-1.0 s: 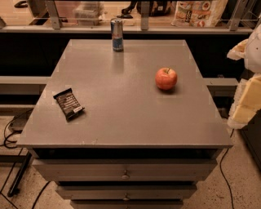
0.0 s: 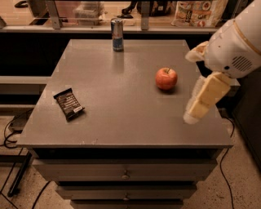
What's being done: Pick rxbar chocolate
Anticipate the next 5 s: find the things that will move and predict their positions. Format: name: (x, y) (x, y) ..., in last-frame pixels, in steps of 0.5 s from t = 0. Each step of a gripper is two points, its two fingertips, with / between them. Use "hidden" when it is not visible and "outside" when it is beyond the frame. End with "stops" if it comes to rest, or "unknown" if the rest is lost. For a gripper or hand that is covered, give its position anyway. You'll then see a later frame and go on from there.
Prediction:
black rxbar chocolate bar: (69, 104) (69, 104) (69, 104) (69, 104) (69, 104) (69, 104) (69, 104) (69, 104) (69, 104) (66, 103) (62, 102)
robot gripper: (189, 120)/(188, 58) (142, 118)/(143, 61) (118, 119)/(121, 64) (103, 121)/(111, 69) (89, 121)/(99, 71) (75, 120)/(88, 73) (61, 120)/(76, 74) (59, 122)/(75, 77) (60, 124)/(75, 82) (60, 114)/(69, 89) (60, 105)/(64, 96)

